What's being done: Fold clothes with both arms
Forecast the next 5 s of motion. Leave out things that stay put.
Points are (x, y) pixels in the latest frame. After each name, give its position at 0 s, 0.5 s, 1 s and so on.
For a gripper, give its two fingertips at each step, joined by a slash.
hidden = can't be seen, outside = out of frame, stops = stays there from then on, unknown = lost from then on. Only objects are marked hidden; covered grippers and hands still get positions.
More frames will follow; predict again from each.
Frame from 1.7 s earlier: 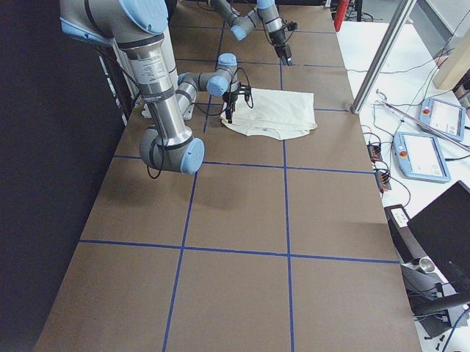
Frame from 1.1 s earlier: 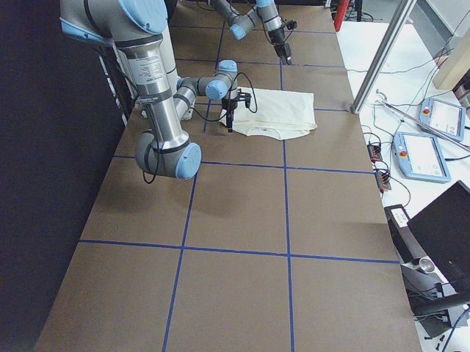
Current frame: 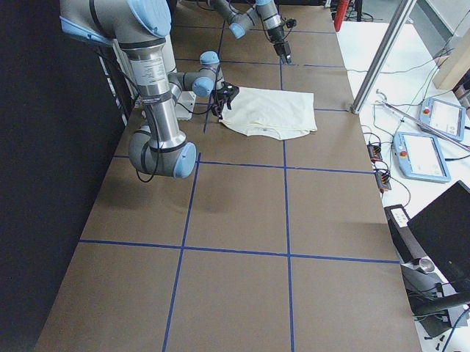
robot's left gripper: (286, 63)/(290, 63) (286, 63)/(290, 63) (286, 63)/(290, 63) (286, 63)/(290, 63) (284, 63)/(288, 63) (259, 64)/(263, 64) (238, 71)/(243, 72) (230, 78)/(235, 80) (229, 81)/(233, 84) (225, 85)/(228, 88) (225, 86)/(227, 89)
robot's right gripper: (230, 110)/(222, 119) (231, 116)/(223, 122) (230, 119)/(222, 126) (228, 122)/(223, 125) (225, 121)/(225, 121) (224, 118)/(224, 118) stops

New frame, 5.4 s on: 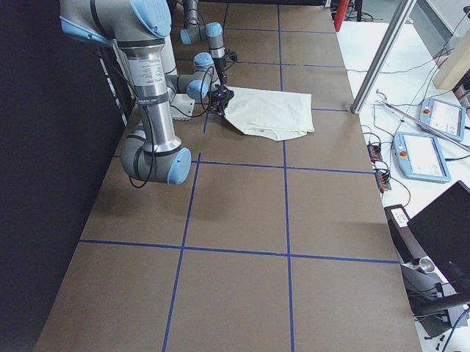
robot's left gripper: (223, 88)/(225, 90) (222, 84)/(222, 84) (214, 78)/(214, 78) (215, 71)/(215, 71) (238, 66)/(238, 66) (257, 70)/(257, 70) (268, 75)/(269, 75) (275, 81)/(275, 81) (284, 85)/(284, 85) (289, 82)/(290, 82) (289, 74)/(290, 75)
robot's right gripper: (224, 116)/(224, 117) (223, 115)/(222, 116) (218, 107)/(217, 107) (218, 102)/(218, 103) (235, 103)/(235, 103) (255, 107)/(254, 108) (266, 112)/(266, 112) (273, 118)/(272, 119) (279, 122)/(279, 122) (283, 123)/(283, 123) (285, 122)/(285, 122)

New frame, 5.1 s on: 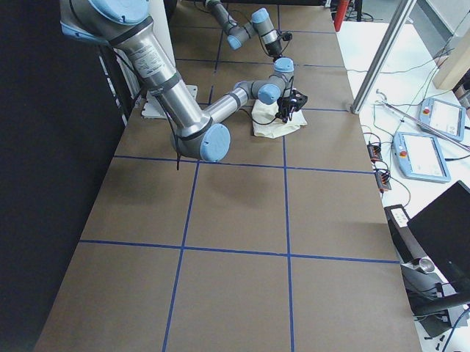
robot's left gripper: (287, 75)/(287, 75) (278, 84)/(278, 84) (268, 90)/(268, 90) (254, 89)/(254, 89) (244, 83)/(244, 83) (256, 86)/(256, 86) (262, 94)/(262, 94) (260, 95)/(260, 95) (259, 90)/(259, 90) (258, 83)/(258, 83) (254, 62)/(254, 62)
robot's right gripper: (285, 122)/(285, 122) (286, 121)/(285, 122) (286, 120)/(286, 121) (286, 119)/(286, 120) (287, 118)/(286, 120) (301, 108)/(294, 118) (302, 105)/(293, 118) (302, 105)/(293, 117) (301, 105)/(292, 117) (296, 109)/(288, 122) (288, 127)/(280, 142)

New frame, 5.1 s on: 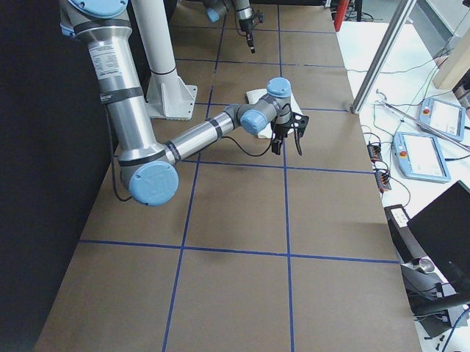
robot's left gripper: (254, 53)/(254, 53) (264, 17)/(264, 17) outside outside outside outside outside stops
robot's right gripper: (285, 138)/(279, 153) (275, 182)/(273, 204) (267, 198)/(268, 223) (263, 202)/(263, 228) (262, 204)/(262, 229) (258, 211)/(257, 236) stops

